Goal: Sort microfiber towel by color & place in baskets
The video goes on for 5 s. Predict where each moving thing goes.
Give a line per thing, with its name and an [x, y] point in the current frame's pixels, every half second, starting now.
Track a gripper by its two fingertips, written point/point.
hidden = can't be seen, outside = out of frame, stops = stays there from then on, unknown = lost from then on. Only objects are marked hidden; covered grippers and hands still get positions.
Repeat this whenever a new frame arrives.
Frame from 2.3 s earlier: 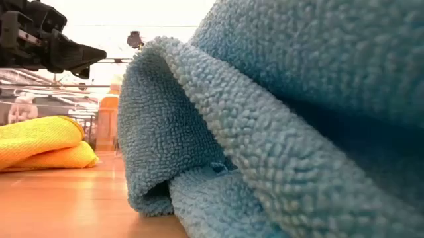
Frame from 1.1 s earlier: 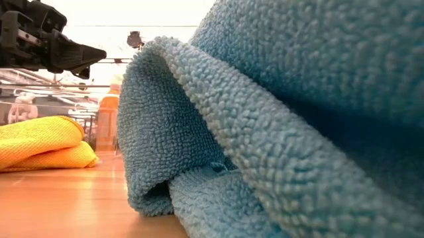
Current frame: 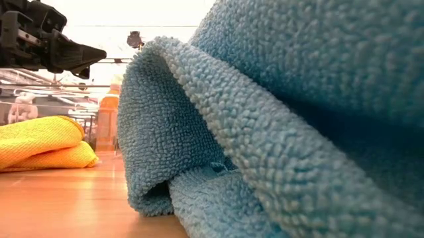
robot's left gripper: [105, 56]/[105, 56] [105, 56]/[105, 56] [105, 56]/[105, 56] [105, 56]/[105, 56] [105, 56]/[105, 56] [105, 56]/[105, 56] [105, 54]/[105, 53] [110, 58]/[110, 57] [109, 58]/[109, 57] [99, 6]/[98, 5] outside
robot's right gripper: [342, 63]/[342, 63] [342, 63]/[342, 63] [342, 63]/[342, 63] [341, 62]/[341, 62] [342, 61]/[342, 61] [347, 17]/[347, 17] outside outside [303, 13]/[303, 13] [297, 55]/[297, 55] [302, 68]/[302, 68]

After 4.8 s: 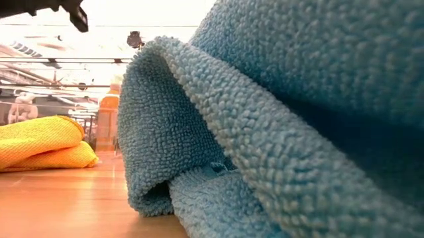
robot's left gripper: outside outside outside [212, 47]/[212, 46] [212, 92]/[219, 83] [212, 119]/[222, 115] [218, 152]/[229, 153] [224, 164]/[229, 166] [229, 144]/[230, 144] [239, 104]/[240, 104] [250, 85]/[251, 85]
robot's right gripper: [299, 66]/[299, 66] [304, 64]/[304, 64] [303, 62]/[303, 62] [301, 80]/[301, 80] [293, 93]/[293, 93] [290, 92]/[290, 92] [290, 92]/[290, 92] [290, 92]/[290, 92] [285, 86]/[285, 86] [265, 95]/[262, 98] [249, 110]/[245, 112]

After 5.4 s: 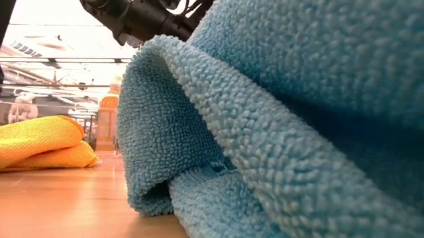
robot's left gripper: [254, 78]/[254, 79] [250, 79]/[254, 79] [229, 88]/[242, 89] [224, 101]/[234, 105] [233, 101]/[234, 101] [232, 97]/[233, 98] [239, 88]/[240, 88] [243, 84]/[249, 80] [204, 76]/[204, 74] [177, 13]/[176, 9] [220, 16]/[228, 10]
robot's right gripper: [247, 104]/[243, 107] [242, 101]/[242, 102] [242, 100]/[242, 100] [242, 96]/[241, 96] [244, 99]/[243, 102] [245, 85]/[239, 96] [241, 81]/[238, 87] [237, 85]/[237, 85] [241, 83]/[241, 83] [264, 44]/[263, 45] [264, 35]/[263, 36]

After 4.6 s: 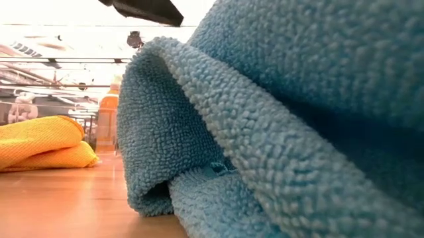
robot's left gripper: [184, 25]/[185, 21] [223, 20]/[231, 14] [237, 22]/[250, 7] [240, 46]/[258, 37] [247, 46]/[256, 41] [250, 35]/[254, 32] [253, 34]/[257, 31] [253, 34]/[258, 29] [234, 27]/[250, 9] [217, 35]/[233, 24] [240, 1]/outside
robot's right gripper: [265, 40]/[263, 41] [264, 35]/[263, 36] [262, 36]/[261, 37] [259, 44]/[258, 45] [269, 39]/[258, 51] [265, 31]/[254, 47] [261, 34]/[255, 42] [258, 41]/[257, 42] [259, 41]/[259, 41] [259, 51]/[259, 51] [264, 41]/[263, 41]

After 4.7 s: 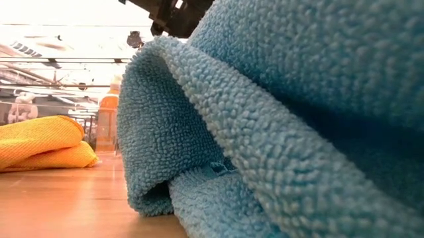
green microfiber towel: hidden hidden hidden hidden hidden hidden hidden [223, 44] [194, 39] [147, 32] [120, 61]
robot's left gripper: [218, 35]/[234, 24] [243, 11]/outside [267, 9]/outside [274, 5]/outside [274, 11]/[281, 4] [277, 12]/[278, 12] [268, 23]/[269, 22] [244, 18]/[245, 18] outside outside [136, 40]/[137, 40]
robot's right gripper: [260, 47]/[260, 47] [264, 41]/[263, 41] [265, 40]/[264, 41] [264, 40]/[263, 40] [259, 42]/[258, 43] [256, 46]/[255, 47] [276, 59]/[268, 66] [295, 55]/[285, 65] [293, 55]/[283, 64] [291, 59]/[282, 67] [291, 61]/[282, 68]

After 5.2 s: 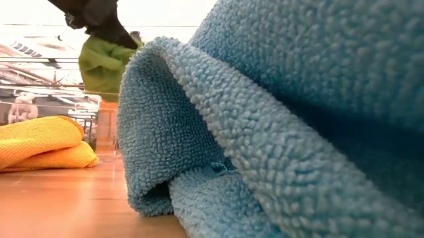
green microfiber towel: [115, 72] [76, 79] [75, 107] [79, 121] [78, 126] [85, 130] [95, 135] stops
yellow microfiber towel: [41, 144] [41, 144] [41, 144] [40, 144] [34, 143] [32, 143] [36, 144] stops
robot's left gripper: [134, 48]/[134, 48] [101, 58]/[102, 59] [98, 84]/[99, 85] [98, 92]/[101, 98] [98, 94]/[99, 101] [106, 83]/[104, 88] [104, 113]/[104, 114] [112, 117]/[112, 117] [121, 122]/[121, 122] [107, 75]/[107, 75] outside
robot's right gripper: [292, 61]/[282, 68] [294, 66]/[285, 73] [294, 66]/[284, 73] [294, 66]/[284, 73] [294, 67]/[285, 73] [294, 67]/[285, 73] [294, 67]/[284, 73] [295, 69]/[285, 75] stops

